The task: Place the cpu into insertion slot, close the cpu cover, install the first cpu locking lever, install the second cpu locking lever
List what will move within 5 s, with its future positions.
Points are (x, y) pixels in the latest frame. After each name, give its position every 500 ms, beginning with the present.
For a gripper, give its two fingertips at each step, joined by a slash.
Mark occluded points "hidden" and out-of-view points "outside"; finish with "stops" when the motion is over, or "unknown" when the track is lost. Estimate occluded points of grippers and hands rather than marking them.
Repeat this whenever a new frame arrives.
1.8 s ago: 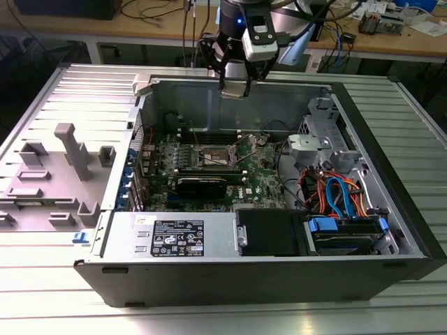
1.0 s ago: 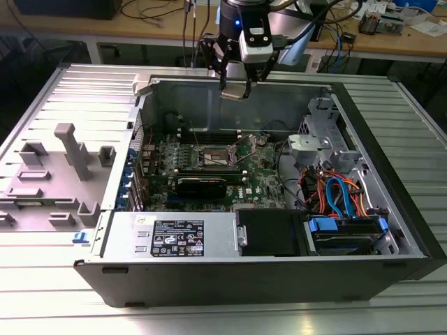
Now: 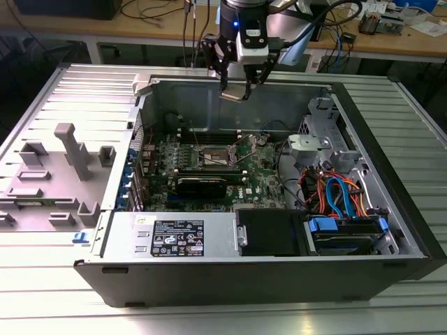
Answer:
square silver CPU chip: (234, 93) (234, 93) (234, 94) (234, 94) (234, 96) (235, 97) (235, 99) (235, 101) stops
gripper: (246, 96)/(225, 90) (245, 96)/(225, 90) (245, 97)/(225, 90) (245, 98)/(226, 90) (245, 99)/(226, 91) (245, 101)/(226, 92) (246, 103)/(227, 94) (246, 106)/(227, 97) stops

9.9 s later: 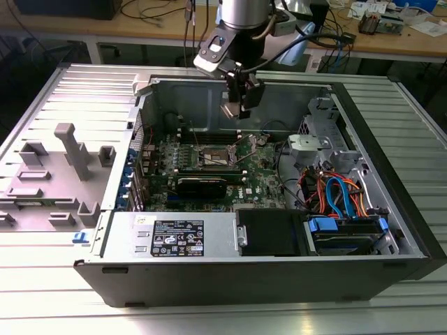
square silver CPU chip: (235, 110) (235, 111) (234, 112) (233, 114) (230, 115) (228, 116) (229, 118) (230, 121) (228, 126) (227, 129) (227, 131)
gripper: (242, 117)/(234, 104) (241, 119)/(235, 106) (240, 121)/(235, 107) (237, 122)/(233, 108) (234, 123)/(231, 109) (230, 125)/(229, 111) (230, 126)/(229, 112) (232, 129)/(231, 115) (231, 134)/(230, 120) (230, 138)/(229, 124) (230, 140)/(229, 126)

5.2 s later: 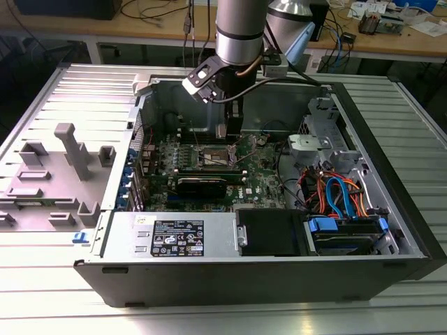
square silver CPU chip: (227, 131) (226, 131) (226, 131) (225, 132) (221, 135) (218, 138) (217, 141) (216, 144) (216, 147) stops
gripper: (230, 140)/(229, 126) (230, 140)/(229, 126) (229, 140)/(228, 126) (228, 141)/(227, 127) (224, 144)/(222, 130) (221, 147)/(219, 133) (220, 151)/(219, 137) (219, 154)/(218, 140) (218, 156)/(218, 142) (218, 158)/(217, 144) (218, 160)/(217, 146)

